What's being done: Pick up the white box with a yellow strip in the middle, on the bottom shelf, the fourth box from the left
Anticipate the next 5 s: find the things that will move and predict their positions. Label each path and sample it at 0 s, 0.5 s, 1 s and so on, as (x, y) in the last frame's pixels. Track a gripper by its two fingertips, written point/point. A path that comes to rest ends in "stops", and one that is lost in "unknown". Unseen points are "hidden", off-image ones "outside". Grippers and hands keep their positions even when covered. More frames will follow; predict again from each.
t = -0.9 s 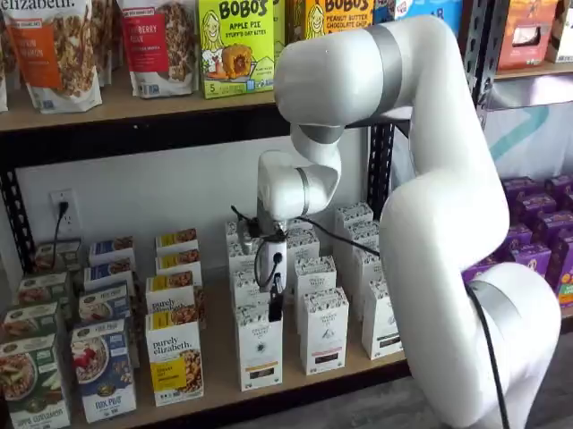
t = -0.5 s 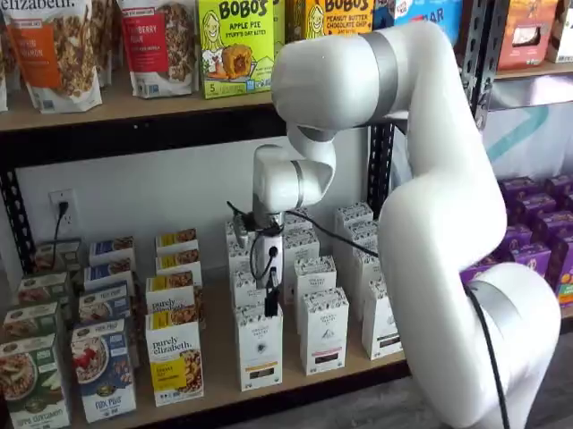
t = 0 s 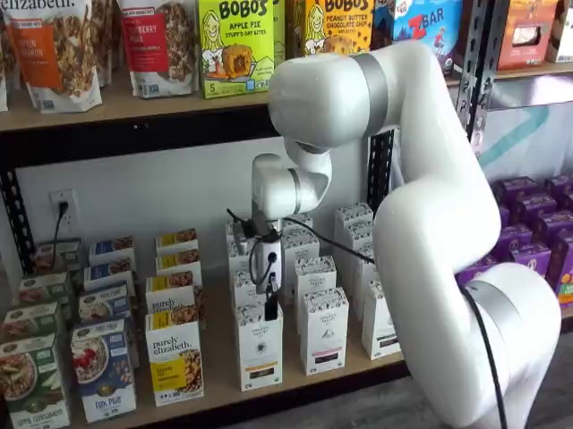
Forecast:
white box with yellow strip: (260, 347) (260, 347) (260, 347) (260, 347) (260, 347) (260, 347) (260, 348) (261, 347) (262, 347) (264, 350) (268, 357)
gripper: (271, 315)/(263, 292) (273, 314)/(265, 291) (274, 317)/(266, 295) (273, 323)/(265, 300) (272, 329)/(264, 305) (273, 331)/(266, 308) (272, 330)/(266, 311) (270, 329)/(265, 314) (272, 328)/(268, 314) (274, 330)/(270, 315) (277, 334)/(272, 319)

